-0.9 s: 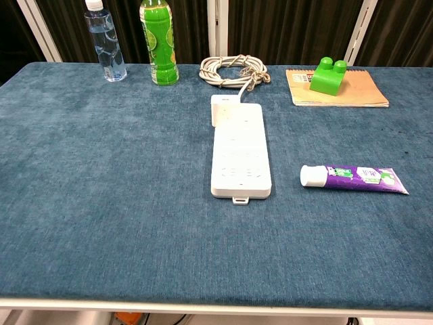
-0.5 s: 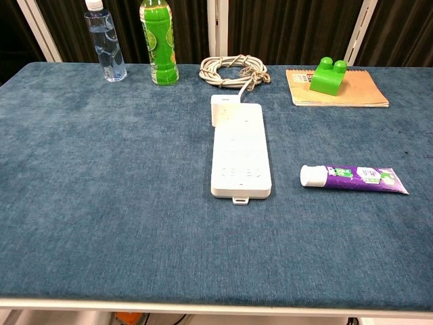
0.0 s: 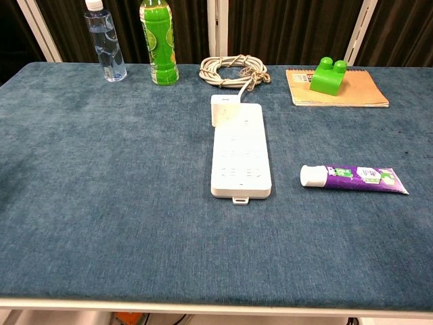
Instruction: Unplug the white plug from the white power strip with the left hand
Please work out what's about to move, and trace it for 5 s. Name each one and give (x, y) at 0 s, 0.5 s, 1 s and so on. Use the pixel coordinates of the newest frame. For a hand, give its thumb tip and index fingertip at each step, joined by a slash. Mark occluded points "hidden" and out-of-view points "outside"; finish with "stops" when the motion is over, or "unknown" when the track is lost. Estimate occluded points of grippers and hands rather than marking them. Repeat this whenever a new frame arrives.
white plug: (225, 110) (225, 110) (225, 110) (224, 110) (224, 110) (225, 110) (225, 110) (224, 109) (224, 103) (214, 73) (158, 106)
left hand: outside (7, 119)/(7, 26) (144, 114)/(175, 74) (202, 125)/(228, 88) (222, 119)/(236, 97) (231, 122)/(242, 107) (233, 120)/(241, 106) (231, 117)/(239, 103) (233, 110)/(239, 95) (223, 81)/(229, 64) (155, 109)/(166, 81)
right hand: outside (349, 181)/(304, 144) (268, 196)/(233, 166) (263, 198)/(229, 165) (263, 198)/(229, 165) (262, 198)/(229, 165) (261, 198)/(227, 165) (260, 197)/(227, 165) (260, 197)/(227, 164) (268, 191)/(235, 161) (326, 168)/(288, 116)

